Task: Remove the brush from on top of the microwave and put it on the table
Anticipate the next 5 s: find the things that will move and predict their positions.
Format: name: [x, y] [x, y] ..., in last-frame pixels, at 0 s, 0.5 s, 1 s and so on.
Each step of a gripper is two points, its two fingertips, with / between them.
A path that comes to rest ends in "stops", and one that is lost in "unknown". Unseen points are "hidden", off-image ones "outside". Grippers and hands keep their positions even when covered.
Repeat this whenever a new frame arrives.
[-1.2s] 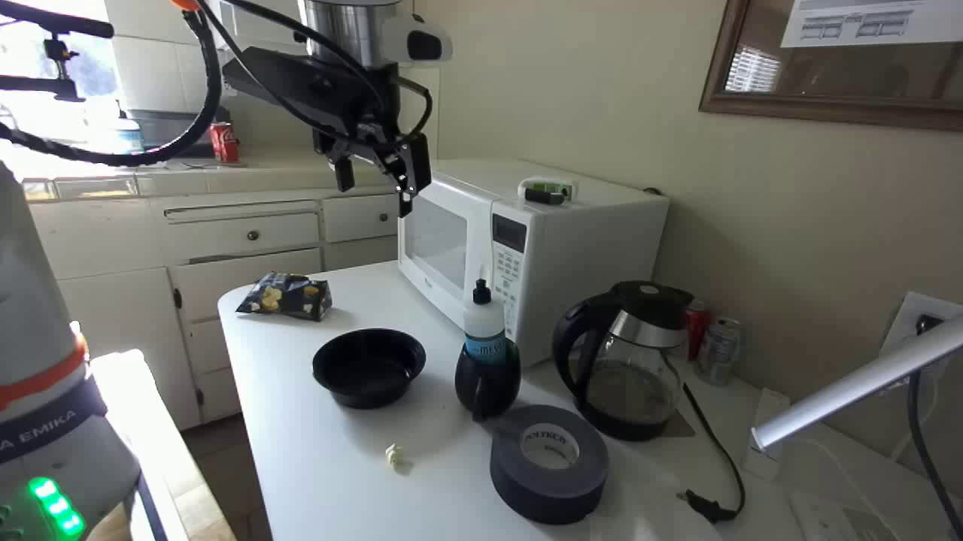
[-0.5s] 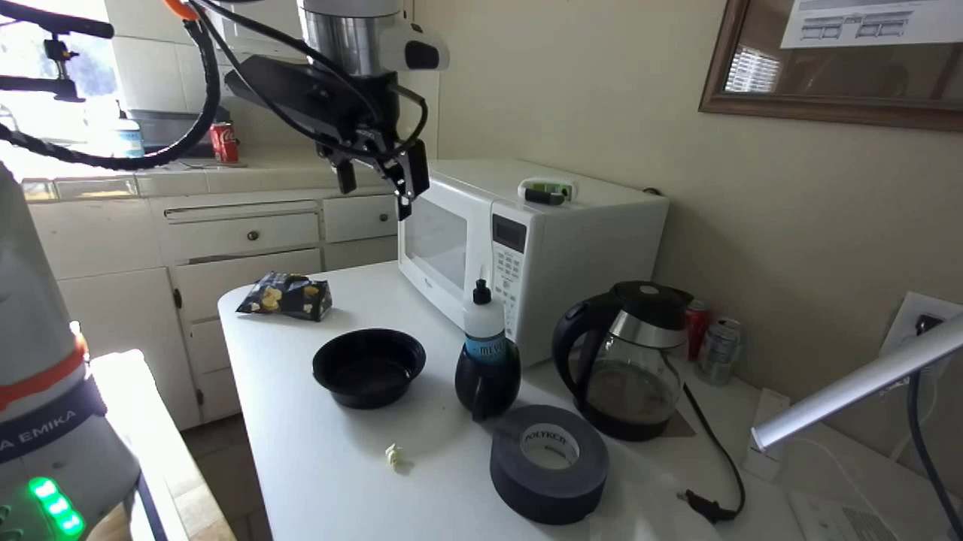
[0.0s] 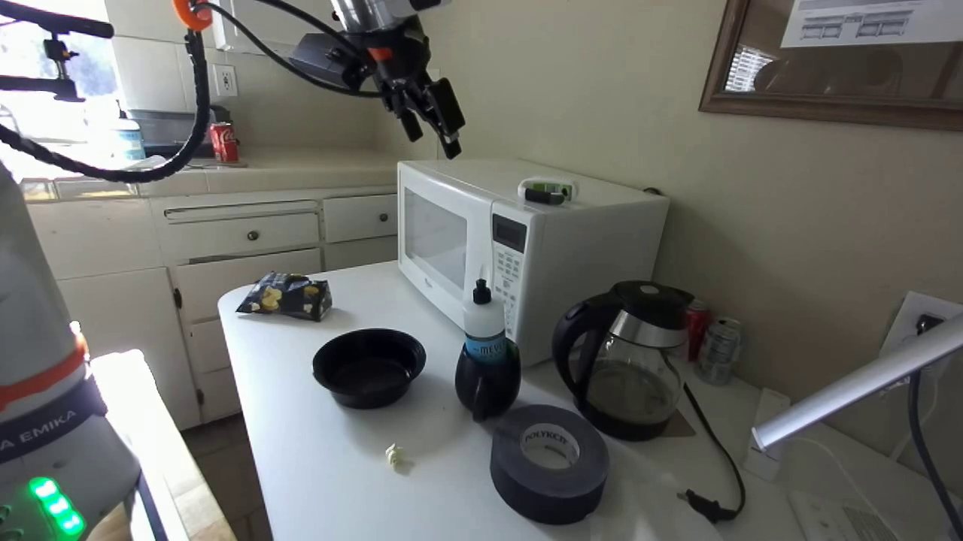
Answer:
white and green scrub brush: [546, 191] [546, 191] [546, 191] [546, 191] [546, 191] [547, 191] [548, 191] [558, 188] [565, 174] [568, 194] [545, 269]
gripper: [454, 156]/[418, 142] [499, 133]/[472, 123] [530, 135]/[507, 127] [543, 158]/[529, 143] [533, 166]/[532, 150] [528, 193]/[539, 175] [544, 203]/[552, 193] [555, 201]/[558, 197] [565, 178]/[567, 176] [579, 195]/[581, 194] [538, 276]/[542, 275]

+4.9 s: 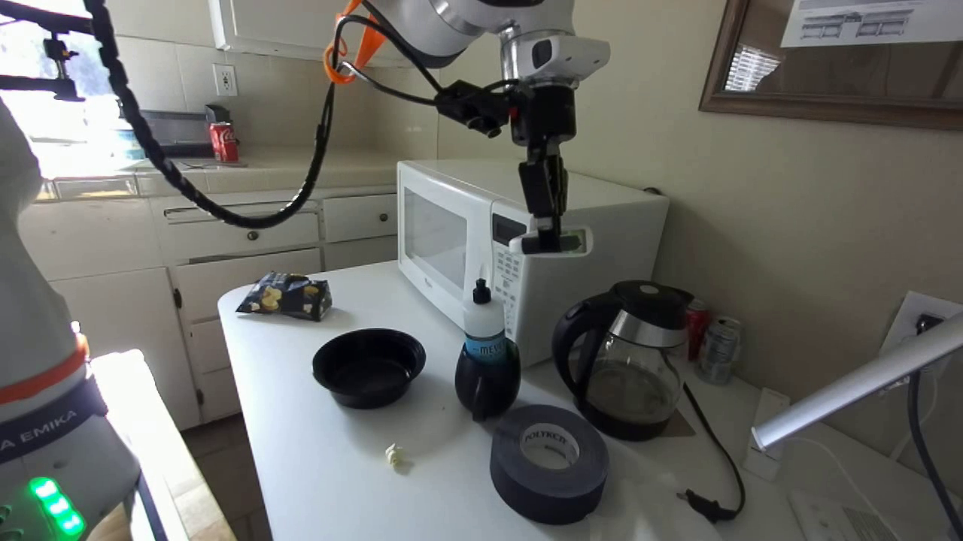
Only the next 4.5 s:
white and green scrub brush: [552, 242] [524, 342] [514, 396] [499, 447] [454, 502] [409, 538] hidden hidden hidden hidden
gripper: [552, 250]/[555, 249] [516, 347]/[523, 346] [478, 447]/[490, 446] [479, 449]/[490, 447] [440, 516]/[451, 515] outside outside outside [459, 507]/[490, 529] [479, 462]/[501, 462]

